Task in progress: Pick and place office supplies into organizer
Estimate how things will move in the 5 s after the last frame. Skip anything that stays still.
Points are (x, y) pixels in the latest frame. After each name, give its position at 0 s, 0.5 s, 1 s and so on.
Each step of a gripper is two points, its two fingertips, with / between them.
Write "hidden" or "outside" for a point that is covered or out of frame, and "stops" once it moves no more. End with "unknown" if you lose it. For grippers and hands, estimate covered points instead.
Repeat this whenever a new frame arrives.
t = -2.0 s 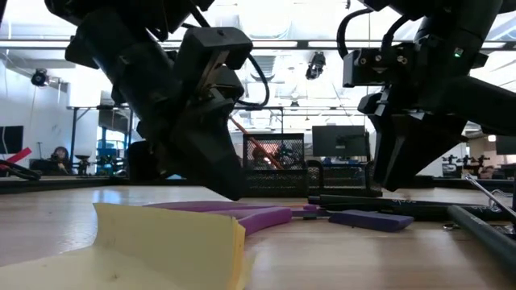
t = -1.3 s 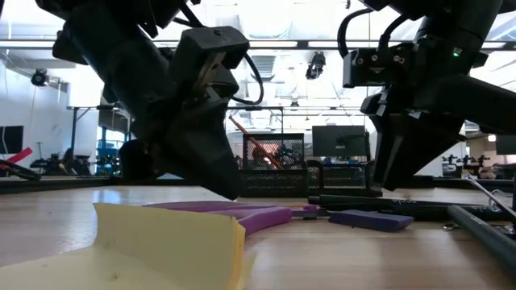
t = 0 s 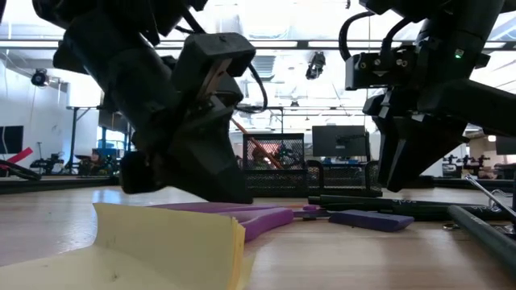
orange pencil: hidden hidden hidden hidden hidden (297, 203) (300, 192) hidden hidden hidden (277, 201)
purple scissors: (268, 217) (268, 217) (268, 217) (268, 217) (268, 217) (268, 217) (268, 217) (268, 217) (270, 218) (284, 223) (306, 231)
robot's left gripper: (240, 203)/(243, 200) (238, 211)/(241, 209) (234, 215)/(237, 213) (228, 221)/(231, 219) (227, 222)/(230, 220) (228, 221)/(230, 219) (238, 171)/(240, 168) (236, 139)/(238, 137) (251, 178)/(254, 175) (247, 215)/(250, 212) (232, 168)/(235, 167)
robot's right gripper: (391, 191)/(383, 185) (374, 173)/(368, 167) (386, 189)/(374, 182) (379, 198)/(365, 192) (379, 218)/(366, 212) (378, 221)/(372, 219) (353, 184)/(353, 184) (351, 156)/(351, 156) (407, 188)/(407, 188) (388, 179)/(388, 179) (387, 179)/(387, 179)

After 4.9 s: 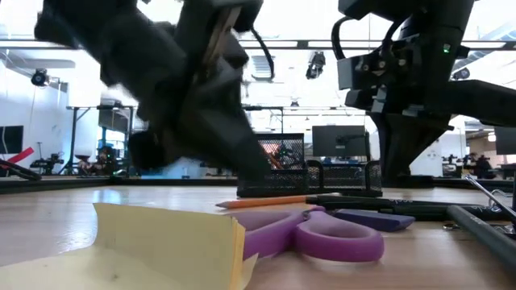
orange pencil: (277, 201) (277, 201) (277, 201) (277, 201) (266, 201) (244, 205) (223, 205) (223, 205) (244, 205) (256, 205) (256, 205)
robot's left gripper: (259, 170)/(262, 167) (222, 189)/(224, 187) (217, 190)/(220, 188) (219, 191)/(222, 189) (215, 194)/(218, 193) (222, 198)/(225, 196) (214, 185)/(217, 183) (180, 200)/(183, 198) (190, 208)/(193, 206) (189, 218)/(192, 215) (181, 225)/(184, 223)
robot's right gripper: (388, 179)/(387, 179) (386, 179)/(386, 179) (383, 178)/(383, 178) (380, 178)/(380, 178) (375, 178)/(375, 178) (371, 177)/(370, 177) (343, 173)/(343, 173) (337, 171)/(337, 171) (336, 171)/(336, 171) (330, 169)/(330, 169) (326, 170)/(326, 170)

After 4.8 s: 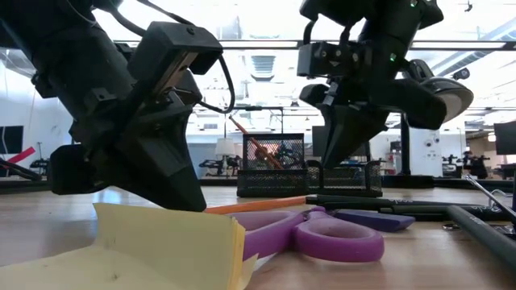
orange pencil: (256, 205) (256, 204) (256, 204) (257, 204) (258, 204) (259, 205) (260, 182) (247, 166) (238, 158) (239, 158) (232, 176)
robot's left gripper: (187, 220)/(191, 217) (176, 230)/(180, 227) (174, 231)/(178, 229) (174, 232)/(177, 230) (176, 229)/(180, 227) (190, 214)/(193, 212) (203, 186)/(206, 184) (206, 108)/(208, 105) (187, 120)/(189, 118) stops
robot's right gripper: (326, 169)/(326, 169) (325, 174)/(325, 174) (316, 173)/(314, 172) (310, 203)/(299, 195) (320, 206)/(311, 202) (326, 219)/(323, 218) (323, 198)/(321, 197) (287, 131)/(287, 131) (307, 125)/(302, 126) (263, 144)/(254, 138) (253, 172)/(246, 164)

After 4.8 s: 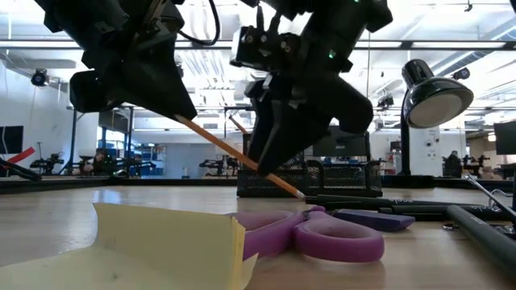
orange pencil: (239, 158) (221, 202) (218, 201) (218, 201) (218, 201) (232, 205) (245, 208) (250, 207) (255, 208) stops
robot's left gripper: (190, 118)/(192, 115) (189, 119)/(191, 117) (175, 180)/(177, 179) (156, 175)/(159, 173) (144, 181)/(148, 178) (141, 207)/(145, 204) (172, 177)/(176, 174) (166, 187)/(169, 184) (180, 208)/(184, 205) (182, 216)/(186, 213) (190, 195)/(194, 191)
robot's right gripper: (258, 175)/(249, 166) (255, 196)/(245, 185) (239, 191)/(231, 179) (248, 170)/(245, 164) (248, 168)/(244, 163) (248, 168)/(244, 163) (290, 177)/(281, 174) (290, 174)/(280, 171) (310, 178)/(299, 175) (324, 177)/(311, 174) (318, 176)/(306, 173)

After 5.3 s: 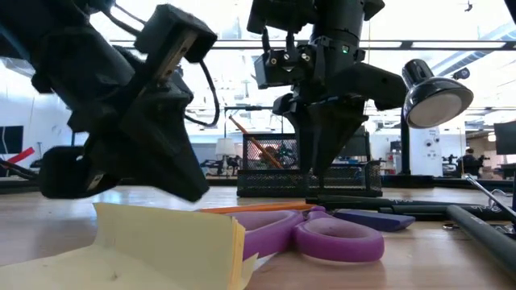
orange pencil: (256, 208) (256, 206) (256, 206) (256, 207) (256, 208) (256, 208) (244, 207) (192, 202) (190, 203) stops
robot's left gripper: (197, 194)/(200, 190) (196, 211)/(200, 208) (213, 192)/(217, 188) (221, 208)/(224, 205) (245, 172)/(248, 168) (254, 173)/(257, 169) (238, 216)/(242, 213) (200, 205)/(203, 203) (153, 163)/(156, 161) (145, 173)/(148, 171) (155, 197)/(159, 194)
robot's right gripper: (317, 176)/(306, 173) (316, 176)/(305, 173) (309, 173)/(298, 168) (307, 173)/(297, 168) (307, 172)/(297, 168) (307, 172)/(298, 167) (308, 172)/(299, 167) (296, 166)/(287, 161) (236, 148)/(227, 141) (230, 162)/(221, 154) (220, 173)/(209, 164)

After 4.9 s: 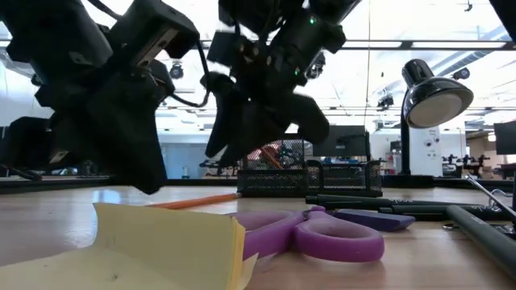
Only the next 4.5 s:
orange pencil: (187, 203) (187, 203) (182, 202) (177, 202) (181, 203) (192, 205) (193, 206) (193, 206) (193, 206) (198, 193)
robot's left gripper: (156, 187)/(160, 184) (140, 207)/(144, 205) (127, 207)/(131, 205) (104, 204)/(108, 202) (96, 205)/(100, 204) (106, 195)/(110, 194) (107, 174)/(111, 172) (98, 192)/(101, 190) (108, 189)/(111, 187) (110, 197)/(114, 195)
robot's right gripper: (220, 166)/(209, 158) (214, 172)/(203, 164) (219, 205)/(208, 196) (222, 201)/(217, 198) (242, 210)/(237, 208) (276, 206)/(265, 207) (263, 201)/(257, 203) stops

